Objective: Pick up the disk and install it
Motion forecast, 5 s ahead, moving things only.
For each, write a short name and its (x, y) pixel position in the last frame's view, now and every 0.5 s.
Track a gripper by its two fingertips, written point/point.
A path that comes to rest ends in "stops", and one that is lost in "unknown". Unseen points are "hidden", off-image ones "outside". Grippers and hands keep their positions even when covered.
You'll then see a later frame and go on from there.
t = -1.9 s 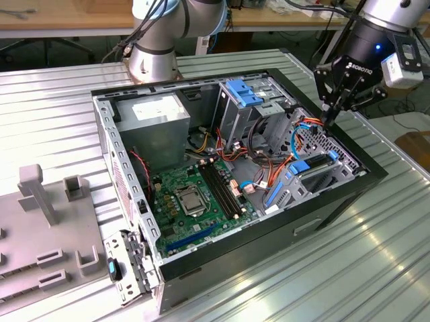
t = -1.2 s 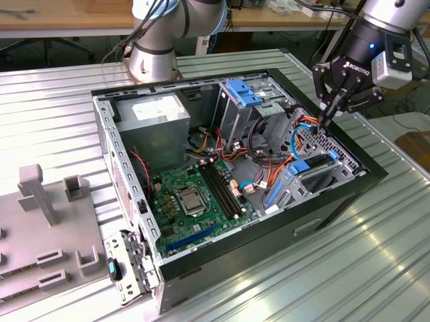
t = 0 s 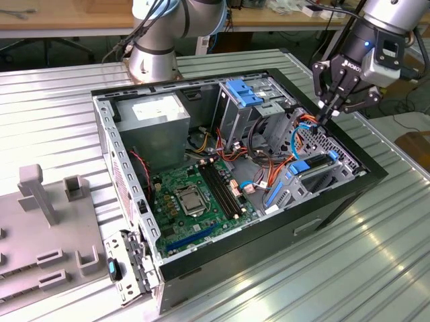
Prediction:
multicolored SATA power cable: (303, 123) (306, 126) (307, 128) (308, 128) (308, 129) (308, 131) (308, 132) (308, 132) (309, 133) (309, 134) (309, 136)
gripper: (323, 121)/(320, 119) (325, 123)/(322, 121) (330, 128)/(327, 126) (330, 129)/(327, 127) (328, 130)/(325, 128) (330, 133)/(327, 131) (329, 133)/(326, 131) (329, 133)/(326, 131) (329, 133)/(327, 131) (327, 135)/(325, 132) (327, 139)/(324, 136)

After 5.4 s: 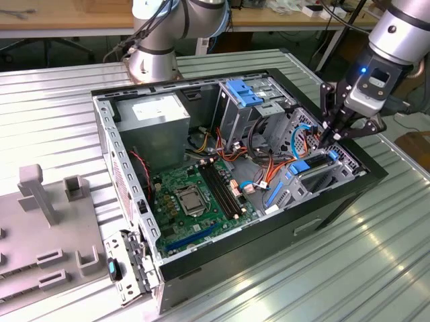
gripper: (327, 142)/(324, 139) (326, 143)/(323, 141) (324, 145)/(322, 143) (326, 148)/(323, 146) (326, 149)/(324, 147) stops

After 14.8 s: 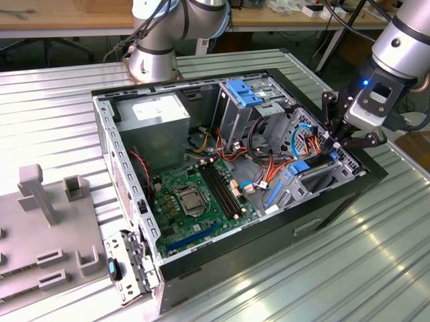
gripper: (326, 149)/(326, 149) (326, 149)/(326, 148) (326, 149)/(326, 148) (331, 145)/(330, 145) (330, 136)/(330, 136) (322, 125)/(322, 125) (323, 123)/(323, 123) (318, 121)/(318, 121) (318, 121)/(318, 121) (318, 121)/(318, 121) (323, 125)/(313, 117)

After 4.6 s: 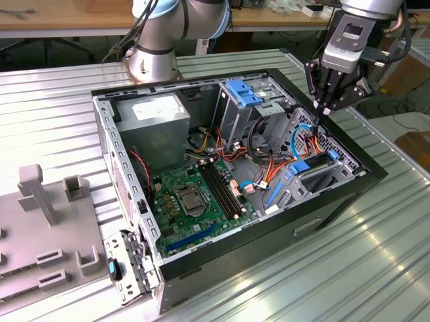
gripper: (318, 121)/(318, 121) (323, 125)/(313, 117) (328, 128)/(314, 119) (323, 128)/(310, 120) (321, 131)/(308, 122) (324, 132)/(310, 124) (322, 132)/(311, 125) (320, 131)/(313, 127) (318, 131)/(315, 129) stops

